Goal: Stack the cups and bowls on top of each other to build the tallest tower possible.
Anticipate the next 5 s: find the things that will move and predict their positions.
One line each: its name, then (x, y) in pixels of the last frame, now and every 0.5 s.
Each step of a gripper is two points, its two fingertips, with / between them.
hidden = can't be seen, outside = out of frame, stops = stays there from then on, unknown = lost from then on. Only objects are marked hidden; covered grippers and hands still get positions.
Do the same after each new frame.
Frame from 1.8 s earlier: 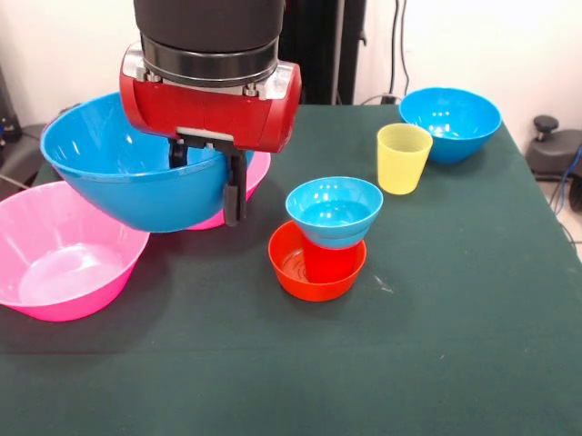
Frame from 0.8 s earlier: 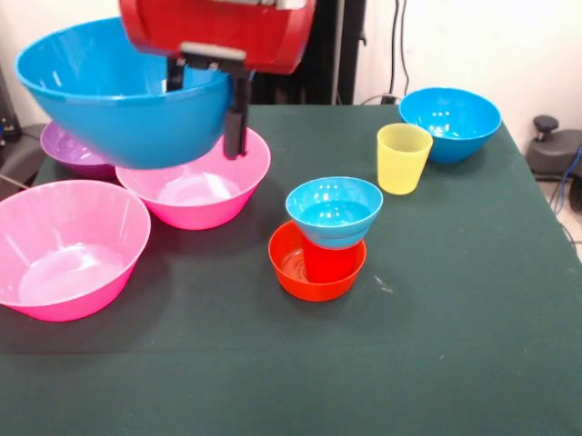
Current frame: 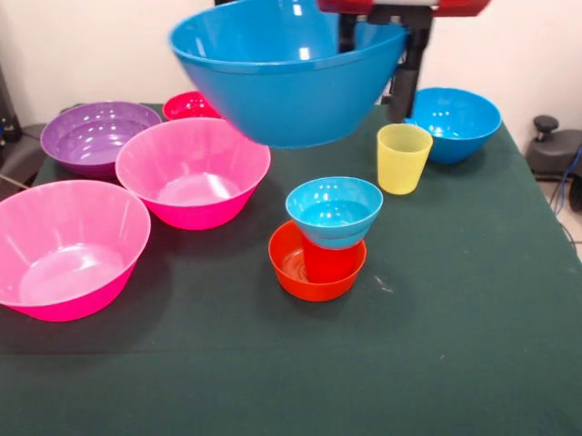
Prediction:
large blue bowl: (288, 69) (303, 73) (294, 104) (286, 128) (292, 144) (294, 154) (294, 156) (303, 143) (319, 130) (345, 123) (355, 124)
gripper: (397, 117)/(369, 117) (407, 119)/(380, 118) (385, 151)/(358, 150) (372, 177)/(347, 176) (376, 193)/(352, 192) (371, 211)/(348, 209) (366, 212)/(343, 210) (373, 199)/(351, 196) (383, 190)/(362, 186) (408, 182)/(387, 177) (414, 181)/(394, 176)

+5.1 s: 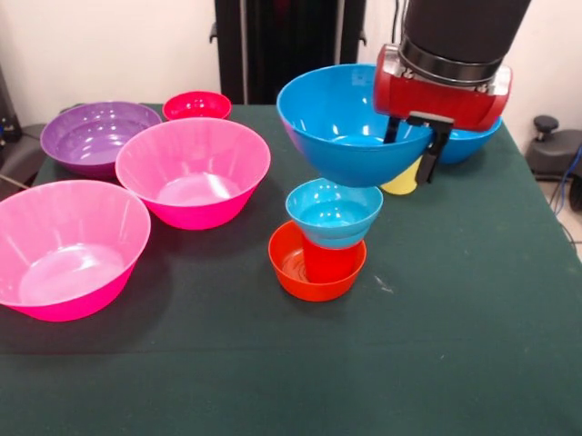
large blue bowl: (356, 124) (329, 134) (324, 143) (328, 145) (338, 154) (340, 165) (326, 175) (321, 176) stops
gripper: (415, 181)/(394, 176) (386, 189)/(367, 184) (378, 197)/(359, 192) (382, 199)/(362, 194) (392, 205)/(373, 200) (403, 215)/(384, 211) (383, 228)/(363, 224) (377, 228)/(358, 224) stops

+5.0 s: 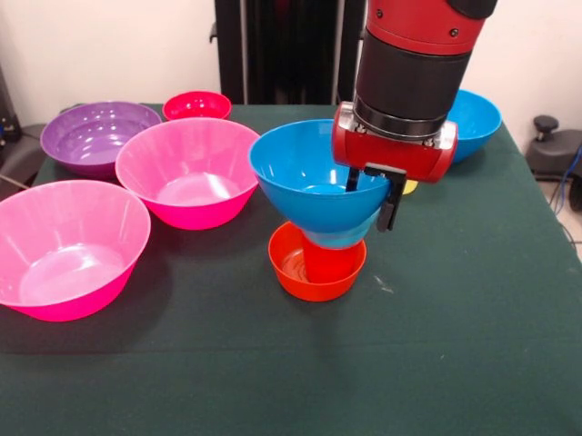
large blue bowl: (321, 174) (324, 168) (330, 158) (335, 153) (335, 153) (330, 156) (324, 161) (320, 165) (320, 166) (324, 162) (326, 165)
gripper: (377, 227)/(358, 223) (380, 222)/(361, 218) (387, 210)/(368, 206) (392, 208)/(373, 205) (391, 206)/(372, 202) (389, 208)/(370, 204) (378, 212)/(360, 208) (370, 217)/(352, 213) (371, 219)/(353, 215) (376, 212)/(359, 208) (378, 213)/(360, 209)

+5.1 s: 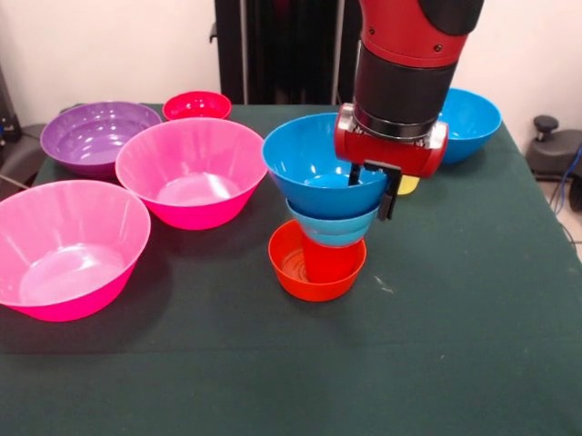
large blue bowl: (326, 166) (323, 171) (324, 173) (325, 173) (326, 175) (327, 178) (327, 182) (324, 183) (322, 184) (314, 168) (326, 176)
small light blue bowl: (333, 210) (332, 209) (332, 209) (332, 209) (332, 209) (332, 212) (333, 215) (331, 217) (330, 219) (321, 202) (330, 211)
gripper: (378, 216)/(360, 212) (371, 222)/(354, 218) (375, 222)/(357, 218) (385, 224)/(347, 215) (385, 225)/(347, 216) (386, 219)/(347, 210) (392, 222)/(352, 213) (395, 217)/(354, 208) (403, 205)/(360, 197) (420, 189)/(374, 181) (444, 170)/(394, 163)

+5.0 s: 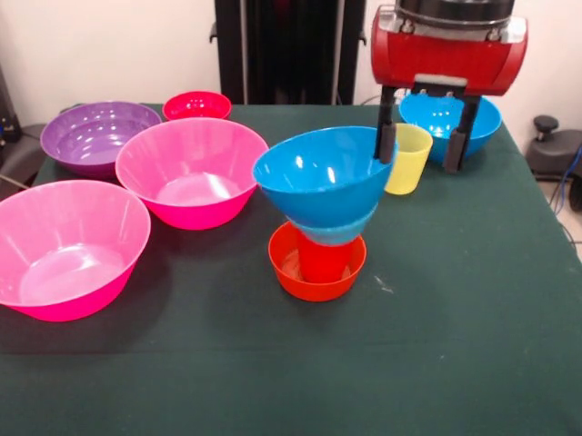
large blue bowl: (326, 176) (310, 178) (316, 179) (320, 175) (315, 174) (317, 174) stops
gripper: (443, 170)/(393, 163) (465, 140)/(410, 135) (482, 101)/(421, 96) (509, 31)/(438, 26) (509, 4)/outside (510, 14)/(428, 7) (487, 31)/(405, 24) (473, 40)/(392, 33) (484, 40)/(402, 33) (519, 55)/(439, 47) (513, 97)/(444, 86)

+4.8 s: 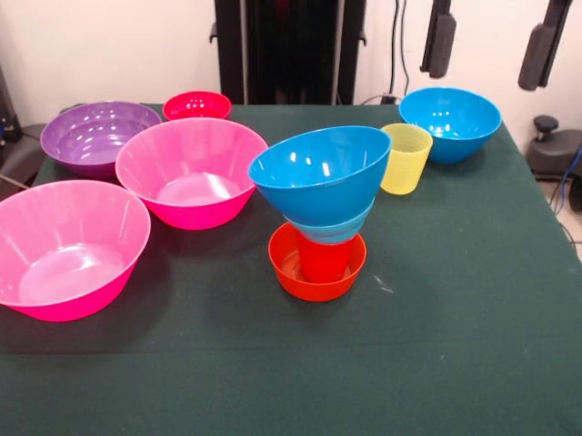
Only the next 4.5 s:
gripper: (523, 82)/(451, 73) (487, 109)/(423, 95) (449, 119)/(392, 101) (462, 125)/(406, 107) (455, 136)/(403, 119) (446, 154)/(398, 136) (435, 158)/(389, 140) (435, 158)/(389, 139) (435, 156)/(390, 137) (447, 138)/(401, 120)

